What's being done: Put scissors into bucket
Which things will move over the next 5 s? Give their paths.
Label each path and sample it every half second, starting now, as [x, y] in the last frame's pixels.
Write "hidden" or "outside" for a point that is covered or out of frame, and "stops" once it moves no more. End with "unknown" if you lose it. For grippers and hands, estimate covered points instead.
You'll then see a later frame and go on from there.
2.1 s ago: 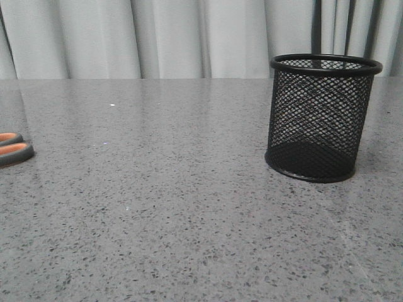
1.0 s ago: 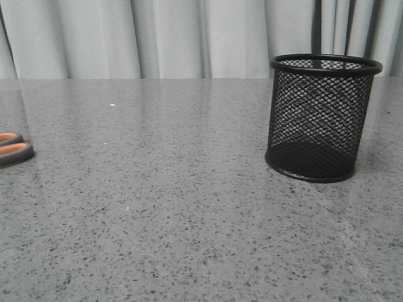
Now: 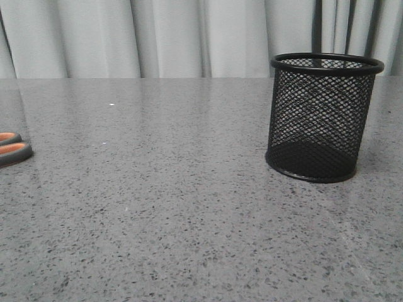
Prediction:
grey and orange scissors: [14, 150] [14, 150] [14, 150] [14, 150] [14, 150] [14, 150] [14, 150] [13, 154] [13, 160] hidden hidden

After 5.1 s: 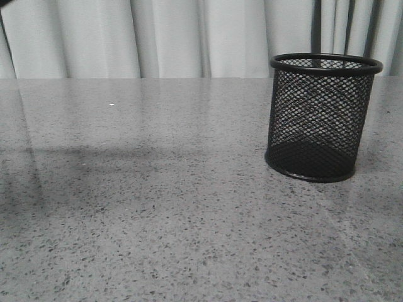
grey and orange scissors: hidden hidden hidden hidden hidden hidden hidden hidden [355, 70] [351, 80] [351, 80]

